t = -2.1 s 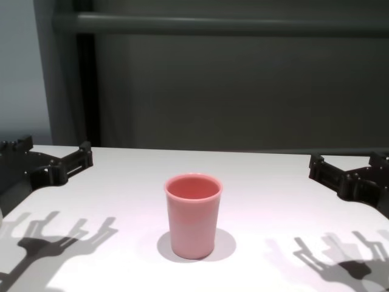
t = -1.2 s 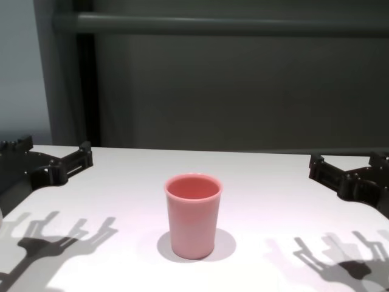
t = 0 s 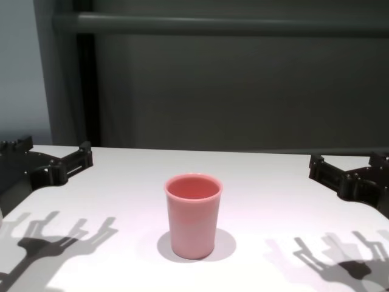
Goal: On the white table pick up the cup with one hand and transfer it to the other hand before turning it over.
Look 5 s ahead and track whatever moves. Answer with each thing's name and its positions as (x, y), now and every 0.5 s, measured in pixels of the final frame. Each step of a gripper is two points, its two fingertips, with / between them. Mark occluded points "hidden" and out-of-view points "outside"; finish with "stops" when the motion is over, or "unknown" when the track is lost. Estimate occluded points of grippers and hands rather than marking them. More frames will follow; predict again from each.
robot's left gripper: (32, 150)/(86, 158) (32, 150)/(86, 158) (32, 150)/(86, 158) (32, 150)/(86, 158) (32, 150)/(86, 158) (32, 150)/(86, 158) (33, 149)/(86, 157) (38, 131)/(91, 146) (48, 94)/(95, 124) (58, 58)/(96, 101) (84, 41)/(108, 95)

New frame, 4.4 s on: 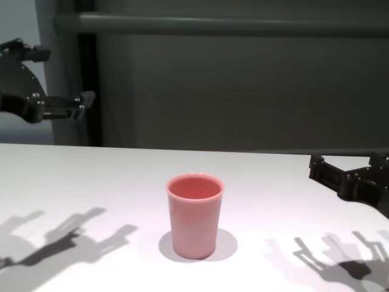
robot's left gripper: (55, 64)/(96, 105) (78, 43)/(105, 95) (110, 42)/(119, 102) (134, 53)/(126, 116) (152, 81)/(127, 142) (166, 121)/(127, 179) (181, 151)/(135, 204) (194, 164)/(145, 212) (204, 171)/(154, 214) (210, 181)/(160, 222) (209, 193)/(158, 231)

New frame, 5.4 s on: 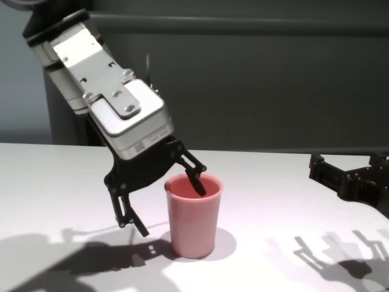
pink plastic cup: (194, 215) (194, 215) (194, 215) (194, 215) (194, 215) (194, 215) (194, 215) (194, 215) (191, 213) (190, 208) (191, 193)
robot's left gripper: (208, 199)/(157, 236) (206, 203)/(155, 239) (203, 205)/(151, 240) (203, 205)/(153, 241) (206, 206)/(156, 243) (206, 207)/(157, 245) (206, 207)/(157, 244) (202, 210)/(162, 241) (193, 216)/(171, 233) (185, 220)/(177, 226) (180, 218)/(177, 221)

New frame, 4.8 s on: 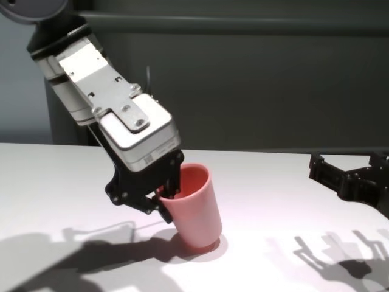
pink plastic cup: (191, 204) (191, 176) (192, 149) (203, 112) (216, 74) (221, 62) (224, 45) (230, 31) (235, 18) (236, 8) (240, 3)
robot's left gripper: (182, 220)/(179, 223) (175, 208)/(172, 210) (179, 175)/(177, 178) (202, 134)/(200, 138) (215, 99)/(213, 104) (220, 87)/(219, 91) (224, 73)/(224, 78) (228, 63)/(227, 67) (234, 45)/(234, 49) (239, 30)/(239, 34) (242, 27)/(242, 30)

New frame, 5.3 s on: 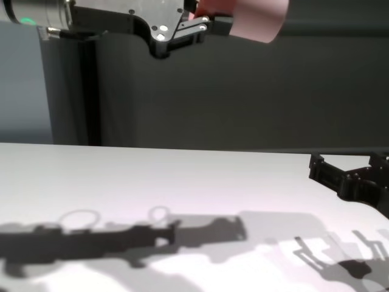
pink plastic cup: (241, 4) (250, 0) (260, 0) stops
robot's left gripper: (244, 25)/(244, 29) (255, 13)/(255, 17) (265, 2)/(265, 6) outside/(267, 4) (266, 5)/(266, 9) stops
robot's right gripper: (308, 142)/(362, 146) (308, 142)/(362, 146) (308, 142)/(362, 146) (308, 142)/(362, 146) (308, 142)/(362, 146) (308, 142)/(362, 146) (312, 139)/(366, 144) (327, 118)/(380, 129) (343, 89)/outside (348, 69)/(388, 98) (351, 48)/(380, 88)

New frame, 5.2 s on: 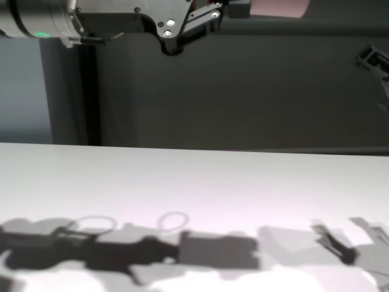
robot's right gripper: (354, 41)/(378, 85) (361, 25)/(373, 78) (360, 13)/(360, 71) outside/(352, 57) outside/(343, 39) outside/(328, 29) outside/(318, 22) outside/(310, 16) outside/(304, 9) outside/(299, 1) outside

